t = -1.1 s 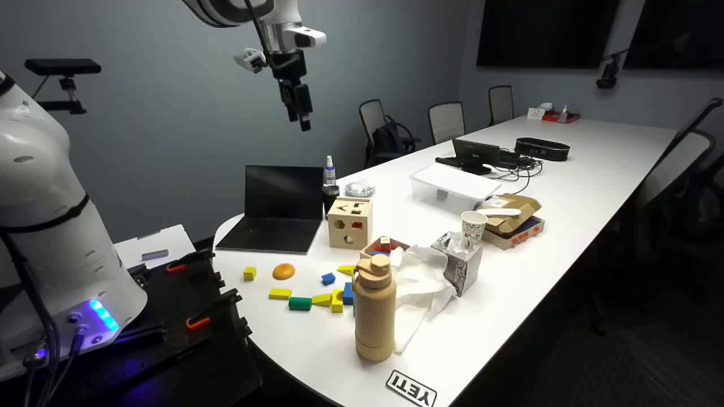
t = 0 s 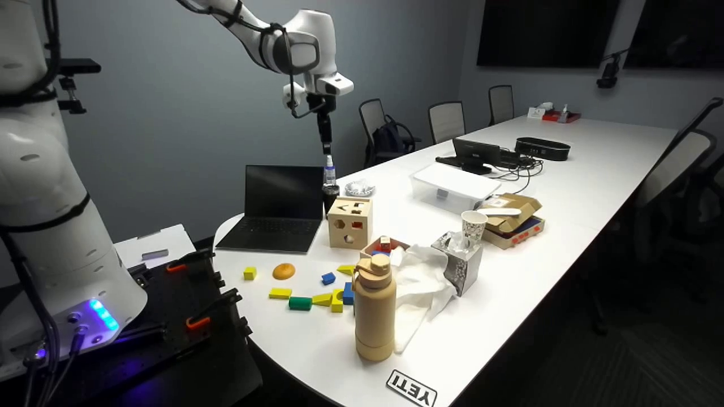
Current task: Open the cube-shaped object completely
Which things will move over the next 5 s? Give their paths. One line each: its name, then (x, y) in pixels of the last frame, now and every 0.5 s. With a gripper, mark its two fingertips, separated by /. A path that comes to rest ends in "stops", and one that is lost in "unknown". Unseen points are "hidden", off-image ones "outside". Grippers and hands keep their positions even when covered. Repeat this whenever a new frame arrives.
wooden shape-sorter cube: (351, 224) (351, 224) (351, 224) (351, 224) (351, 224) (351, 224) (350, 223) (346, 223) (340, 222) (335, 222) (334, 222)
wooden sliding lid with shape cutouts: (350, 207) (350, 207) (350, 207) (350, 207) (350, 207) (350, 207) (348, 207) (344, 207) (334, 207) (323, 207) (320, 207)
robot gripper: (328, 155)/(326, 151) (338, 182)/(336, 179) (342, 197)/(341, 194) (347, 209)/(346, 206) (353, 212)/(352, 209) (355, 214)/(354, 211) (354, 214)/(353, 211) (349, 214)/(349, 210) (338, 213)/(338, 210) (327, 213)/(327, 209) (327, 212)/(327, 209)

